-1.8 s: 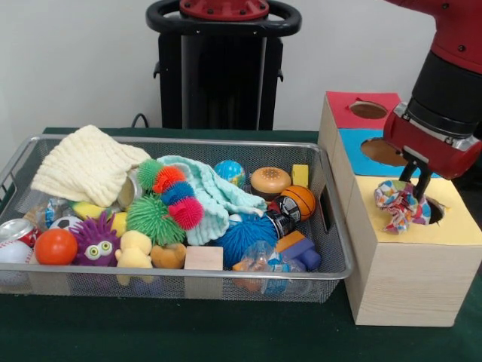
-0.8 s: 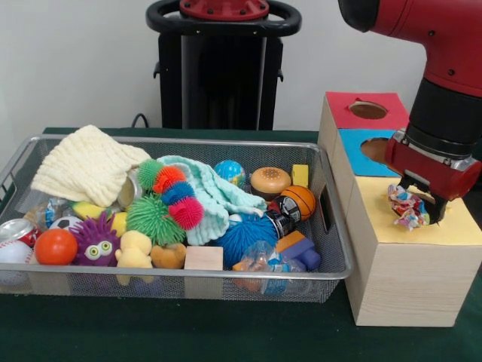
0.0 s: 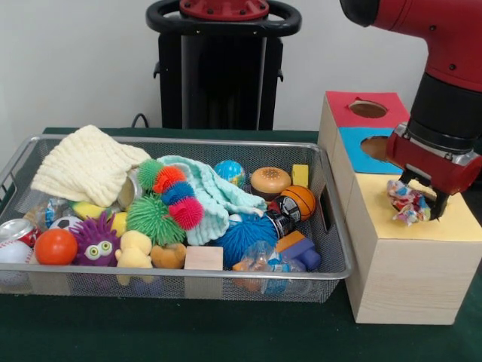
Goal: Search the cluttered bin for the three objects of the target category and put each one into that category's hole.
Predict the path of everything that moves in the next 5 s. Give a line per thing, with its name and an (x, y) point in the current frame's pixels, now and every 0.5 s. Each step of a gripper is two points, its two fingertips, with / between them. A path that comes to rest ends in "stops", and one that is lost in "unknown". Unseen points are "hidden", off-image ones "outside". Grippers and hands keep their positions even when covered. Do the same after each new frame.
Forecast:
crumpled polka-dot paper: (413, 206) (413, 201) (411, 200) (412, 196) (410, 195) (404, 203) (396, 197) (392, 175) (395, 160) (399, 158) (413, 155)
gripper: (410, 230)/(387, 216) (420, 208)/(397, 194) (417, 211)/(394, 197) (419, 209)/(396, 194) (417, 208)/(394, 193) (410, 214)/(388, 198) (388, 202)/(388, 202) (384, 172)/(384, 172) (390, 158)/(390, 158) (391, 158)/(391, 158) (403, 155)/(403, 155)

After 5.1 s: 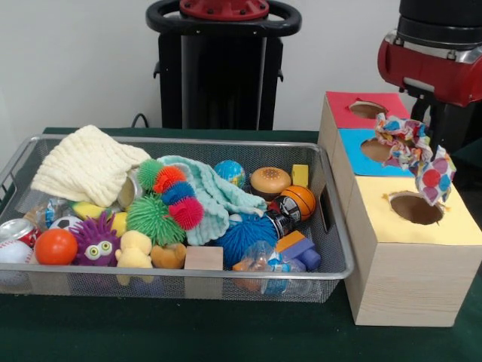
crumpled polka-dot paper: (416, 155) (425, 159) (416, 171) (408, 181) (412, 184) (410, 186) (398, 188) (398, 188) (399, 189) (399, 191) (394, 195)
gripper: (407, 155)/(407, 155) (417, 158)/(417, 158) (408, 170)/(408, 170) (397, 179)/(397, 179) (407, 179)/(407, 179) (399, 182)/(399, 182) (380, 189)/(380, 189) (386, 189)/(386, 189) (389, 190)/(389, 190) (389, 194)/(389, 194) (395, 197)/(388, 193)

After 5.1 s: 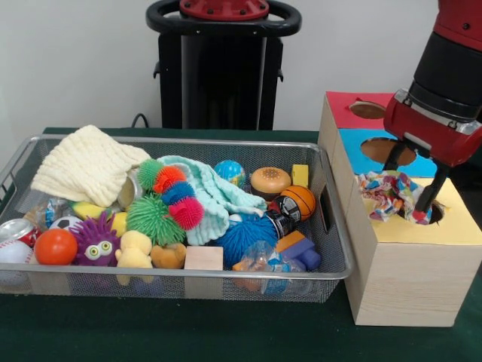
gripper: (404, 203)/(378, 187) (403, 204)/(375, 187) (407, 201)/(379, 183) (409, 193)/(380, 176) (414, 188)/(384, 171) (414, 188)/(384, 171) (398, 179)/(398, 179) (398, 179)/(398, 179) (388, 178)/(388, 178) (371, 178)/(371, 178) (368, 182)/(368, 182)

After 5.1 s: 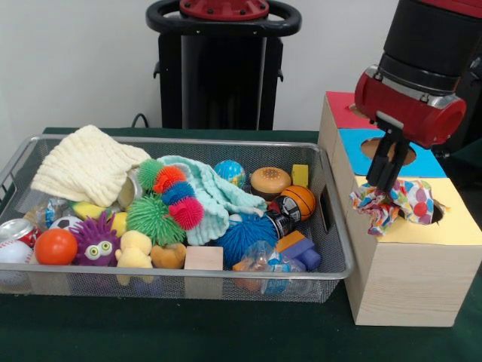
crumpled polka-dot paper: (393, 204) (392, 205) (400, 207) (409, 207) (416, 207) (417, 211) (419, 218) (421, 217) (424, 214) stops
gripper: (368, 183)/(368, 183) (360, 195)/(360, 195) (369, 199)/(369, 199) (390, 197)/(390, 197) (406, 200)/(406, 200) (410, 210)/(410, 210) (399, 228)/(399, 228) (397, 229)/(397, 229) (423, 183)/(423, 183) (402, 158)/(402, 158) (321, 151)/(321, 151)

